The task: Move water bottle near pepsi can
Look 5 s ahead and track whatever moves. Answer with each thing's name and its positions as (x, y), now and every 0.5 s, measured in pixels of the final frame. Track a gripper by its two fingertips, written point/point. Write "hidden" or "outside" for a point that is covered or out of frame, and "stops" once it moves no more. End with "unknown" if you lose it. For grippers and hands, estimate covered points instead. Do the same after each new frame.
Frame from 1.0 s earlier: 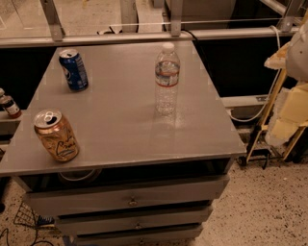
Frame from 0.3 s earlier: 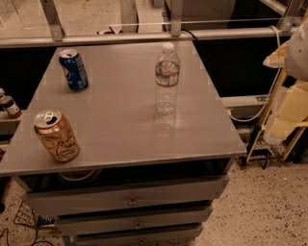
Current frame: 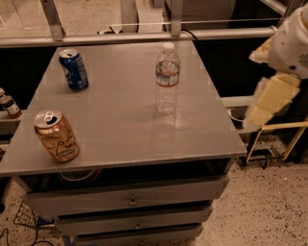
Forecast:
clear plastic water bottle: (167, 80) (167, 80) (167, 80) (167, 80) (167, 80) (162, 79) (160, 79) (158, 78) (142, 73) (115, 68) (99, 68)
robot gripper with yellow fingers: (248, 129)/(247, 120) (212, 111)/(213, 101) (188, 100)/(191, 91) (169, 93)/(173, 83) (154, 88)/(159, 77) (150, 80)/(154, 70) (148, 77)/(151, 67) (147, 76)/(150, 67) (130, 69)/(133, 61) (100, 65)/(104, 56) (84, 64)/(88, 56)

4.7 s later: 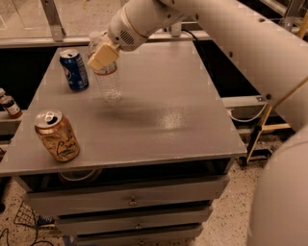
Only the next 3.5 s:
clear plastic water bottle: (105, 69) (96, 68) (93, 65) (92, 61) (91, 60) (90, 61) (90, 61) (92, 62)
robot gripper with yellow fingers: (90, 65)/(94, 57) (81, 64)/(85, 55) (78, 61)/(82, 53) (77, 57)/(81, 49) (76, 57)/(81, 49) (75, 58)/(79, 49) (73, 64)/(79, 46) (82, 65)/(87, 45)

